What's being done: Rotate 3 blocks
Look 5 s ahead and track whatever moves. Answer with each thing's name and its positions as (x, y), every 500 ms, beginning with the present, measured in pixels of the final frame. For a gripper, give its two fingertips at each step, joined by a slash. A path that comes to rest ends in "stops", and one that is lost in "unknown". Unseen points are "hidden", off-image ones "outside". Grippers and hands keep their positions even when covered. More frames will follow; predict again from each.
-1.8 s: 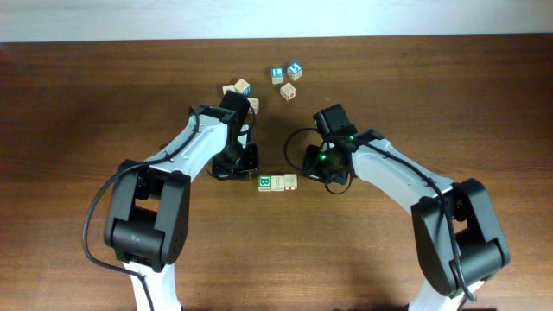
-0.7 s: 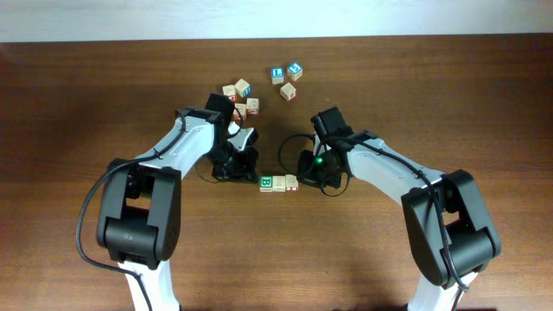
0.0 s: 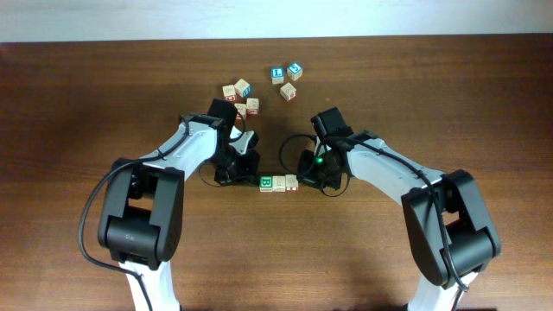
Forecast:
pale wooden block: (279, 184) (279, 184) (279, 184) (279, 184) (279, 184) (281, 184) (280, 184) (278, 183) (274, 181) (270, 180) (267, 180)
red-marked wooden block: (292, 183) (292, 183) (292, 183) (292, 183) (292, 183) (294, 182) (293, 183) (290, 182) (286, 178) (280, 176) (276, 175)
robot's right gripper: (300, 179)/(300, 180) (300, 179)/(300, 180) (300, 179)/(300, 180) (300, 179)/(300, 180) (300, 180)/(300, 180) (301, 179)/(301, 179) (300, 180)/(301, 180) (297, 178)/(297, 178) (292, 174)/(293, 174) (286, 172)/(286, 172) (281, 172)/(281, 172)

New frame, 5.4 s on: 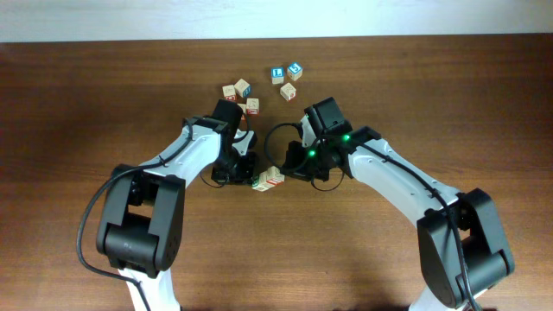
robot's left gripper: (252, 181)/(252, 181) (252, 181)/(252, 181) (259, 182)/(259, 182) (251, 179)/(251, 179) (239, 175)/(239, 175) (207, 136)/(214, 136) (148, 132)/(199, 129) stops
robot's right gripper: (281, 172)/(281, 172) (280, 172)/(280, 172) (270, 174)/(270, 174) (270, 174)/(270, 174) (269, 168)/(269, 168) (293, 140)/(337, 137) (383, 172)/(442, 166) (389, 159)/(449, 153) (401, 167)/(452, 156) (382, 195)/(427, 187) (383, 195)/(427, 187)

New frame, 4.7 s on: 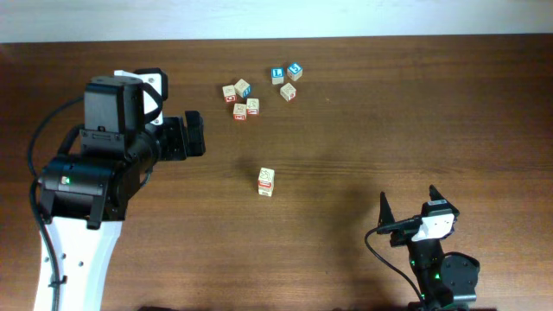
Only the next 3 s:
robot's left gripper: (147, 133)/(199, 130) (147, 138)/(199, 134) (116, 150)/(171, 151) (135, 193)/(183, 196) stops

